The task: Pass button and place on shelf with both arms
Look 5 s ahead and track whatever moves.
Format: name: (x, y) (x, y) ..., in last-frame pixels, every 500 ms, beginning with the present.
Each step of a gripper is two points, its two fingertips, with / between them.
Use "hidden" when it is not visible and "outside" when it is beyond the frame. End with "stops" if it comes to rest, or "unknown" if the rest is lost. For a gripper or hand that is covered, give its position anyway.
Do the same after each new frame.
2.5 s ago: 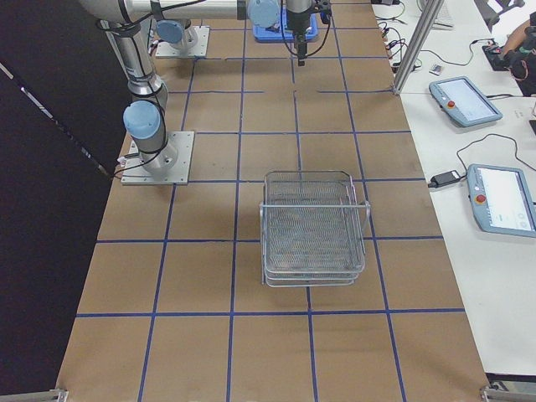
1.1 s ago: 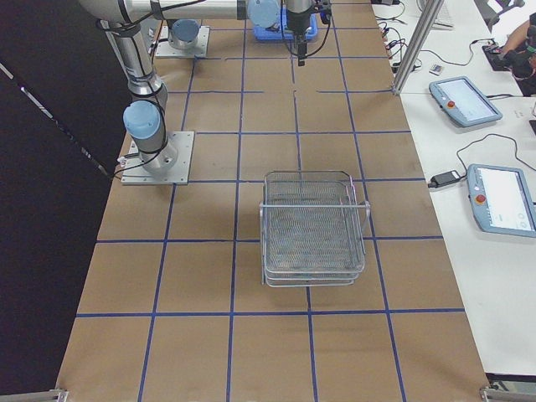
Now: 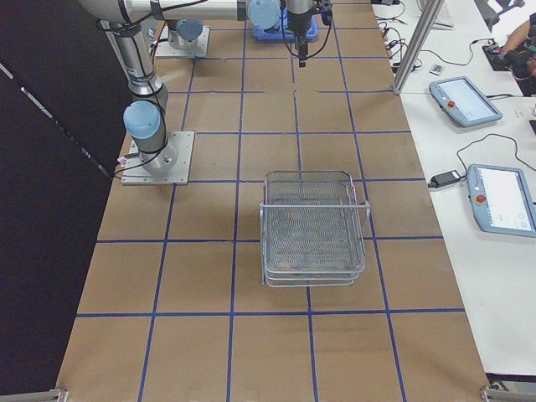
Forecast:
right gripper: (302, 67)/(302, 63) (307, 71)/(307, 66) (311, 84)/(311, 79) (310, 98)/(311, 94) (306, 101)/(309, 98) (303, 93)/(307, 90) (301, 82)/(305, 80) (297, 69)/(301, 67) (293, 61)/(297, 59) (289, 56)/(293, 54) (284, 52)/(289, 50)
left gripper: outside outside outside outside outside outside (277, 28)/(282, 28) (277, 35)/(283, 34) (278, 39)/(284, 38) stops

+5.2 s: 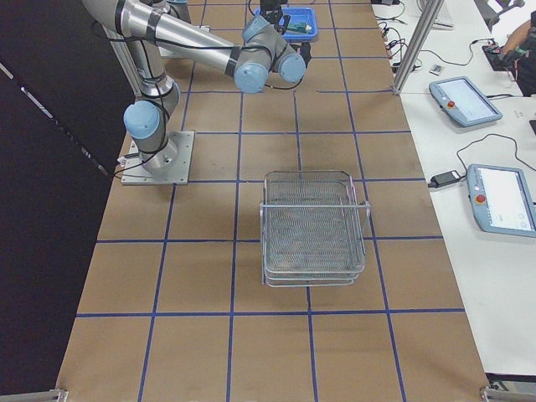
red and black push button: hidden hidden hidden hidden hidden (306, 134) (309, 169) (307, 181) stops
right gripper: (282, 49)/(286, 48) (286, 54)/(290, 52) (291, 58)/(294, 56) (295, 69)/(298, 66) (300, 102)/(303, 98) (305, 137)/(308, 132) (308, 172)/(310, 168) (305, 182)/(308, 177) (307, 166)/(310, 161) (308, 143)/(310, 137) (306, 111)/(308, 105)
left gripper: (280, 43)/(286, 42) (278, 38)/(285, 37) (276, 33)/(284, 32) (275, 29)/(284, 28) outside outside outside outside outside outside outside

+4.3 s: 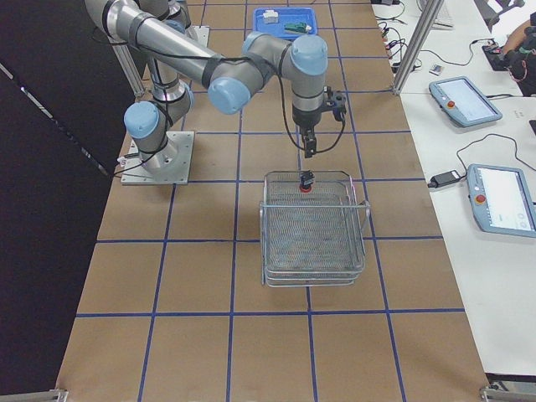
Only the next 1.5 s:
right gripper: (308, 157)/(312, 152) (307, 125)/(309, 120) (305, 93)/(307, 88) (304, 61)/(304, 56)

